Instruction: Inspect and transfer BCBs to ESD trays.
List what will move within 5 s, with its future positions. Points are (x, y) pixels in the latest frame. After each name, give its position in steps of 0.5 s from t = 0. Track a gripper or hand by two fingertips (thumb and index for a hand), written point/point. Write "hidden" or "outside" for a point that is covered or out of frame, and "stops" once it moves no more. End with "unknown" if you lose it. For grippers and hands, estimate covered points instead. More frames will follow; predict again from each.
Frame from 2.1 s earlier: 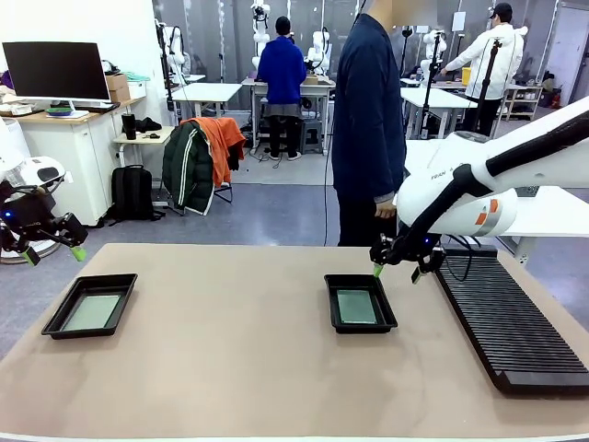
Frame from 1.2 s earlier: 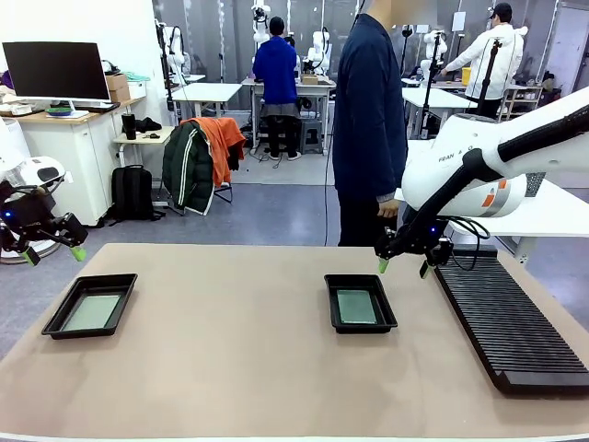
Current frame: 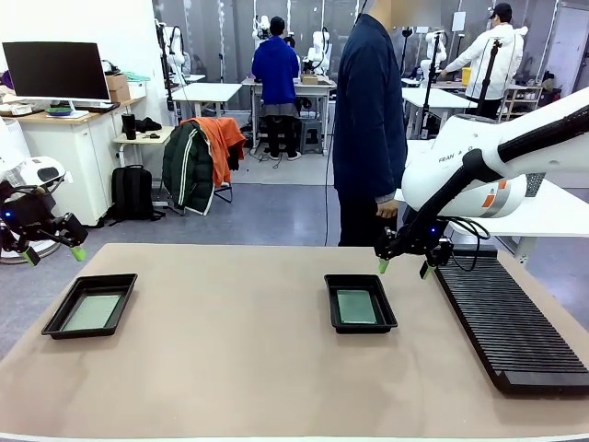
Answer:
human hand: (397, 213)/(392, 217) (396, 213)/(391, 218) (397, 216)/(392, 221) (400, 221)/(395, 225) (402, 225)/(397, 229) (404, 229)/(398, 234) (406, 233)/(399, 238) (406, 234)/(399, 239) (405, 235)/(399, 240) (403, 236)/(397, 241) (401, 237)/(395, 241)
robot's left gripper: (79, 259)/(39, 262) (103, 255)/(63, 257) (203, 252)/(159, 252) (308, 277)/(262, 275) (352, 295)/(310, 293) (363, 299)/(324, 298) (354, 301)/(316, 300) (352, 299)/(315, 299) (351, 302)/(313, 302) (350, 305)/(316, 306) (347, 305)/(316, 306)
robot's right gripper: (421, 276)/(383, 270) (424, 273)/(387, 265) (493, 258)/(459, 237) (530, 263)/(499, 242) stops

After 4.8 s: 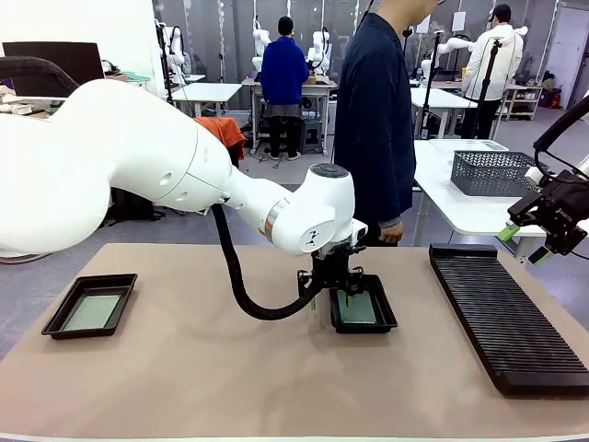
black tray with green circuit board: (359, 304) (359, 304) (359, 304) (359, 304) (358, 304) (357, 304) (359, 303) (356, 299) (351, 293) (325, 285) (279, 281)
robot's left gripper: (348, 306)/(316, 307) (344, 305)/(318, 305) (339, 306)/(321, 306) (334, 306)/(327, 307) (332, 305)/(331, 305) (332, 306)/(331, 306) (333, 305)/(332, 305) (331, 298)/(330, 298) (328, 292)/(326, 292) (303, 282)/(302, 282) (255, 282)/(253, 282)

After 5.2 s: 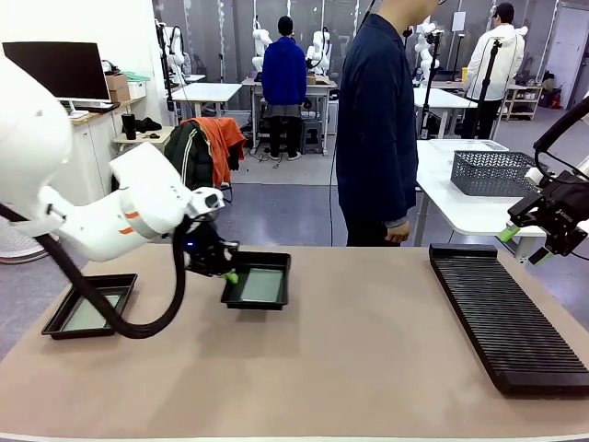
black tray with green circuit board: (258, 281) (204, 287) (191, 292) (178, 297) (169, 303) stops
human hand: (409, 236)/(402, 240) (409, 235)/(402, 239) (409, 230)/(403, 234) (410, 225)/(404, 229) (410, 219)/(405, 224) (403, 215)/(398, 220) (396, 213)/(391, 218) stops
robot's left gripper: (230, 281)/(229, 282) (180, 288)/(179, 288) (164, 292)/(163, 292) (152, 297)/(151, 298) (144, 304)/(143, 305) (142, 307)/(141, 307) (146, 306)/(137, 308) (154, 300)/(129, 306) (157, 279)/(124, 281) (148, 251)/(110, 248) (148, 246)/(110, 243)

